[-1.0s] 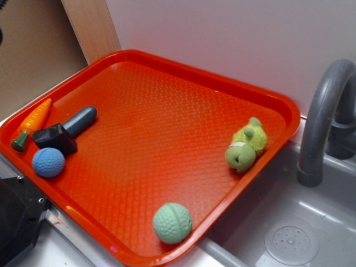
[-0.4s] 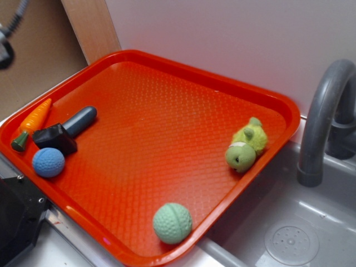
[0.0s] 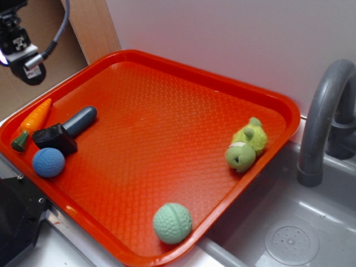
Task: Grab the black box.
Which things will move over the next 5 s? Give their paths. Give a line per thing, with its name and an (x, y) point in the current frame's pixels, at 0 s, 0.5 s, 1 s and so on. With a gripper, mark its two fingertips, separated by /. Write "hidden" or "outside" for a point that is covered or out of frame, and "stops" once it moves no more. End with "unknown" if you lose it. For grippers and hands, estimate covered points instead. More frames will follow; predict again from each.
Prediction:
black box: (55, 140) (55, 140) (55, 140) (54, 141) (53, 143) (68, 146) (71, 146) (71, 146) (72, 147) (78, 142) (77, 141)
blue ball: (48, 162) (48, 162) (48, 162) (47, 163) (43, 164) (60, 173) (61, 173) (61, 173) (69, 177) (75, 170) (73, 166)
dark teal capsule: (78, 122) (78, 122) (78, 122) (86, 117) (98, 108) (99, 108) (99, 108) (99, 108) (99, 108) hidden (99, 108)
robot's right gripper: (12, 62)/(35, 75) (11, 89)/(34, 105) (36, 119)/(54, 138) (67, 140)/(87, 161) (77, 138)/(91, 152) (68, 90)/(80, 102) (63, 85)/(63, 114) (67, 110)/(49, 145) (91, 130)/(72, 164) (104, 130)/(89, 158) (96, 111)/(88, 127)

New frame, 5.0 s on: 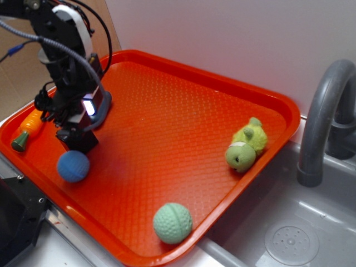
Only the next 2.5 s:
black box: (77, 141) (77, 141) (77, 141) (77, 142) (76, 144) (78, 126)
blue ball: (73, 166) (62, 173) stops
robot's right gripper: (96, 111)/(88, 127) (80, 107)/(79, 131) (54, 120)/(77, 136) (60, 138)/(87, 150) (68, 142)/(86, 151) (72, 135)/(88, 145)

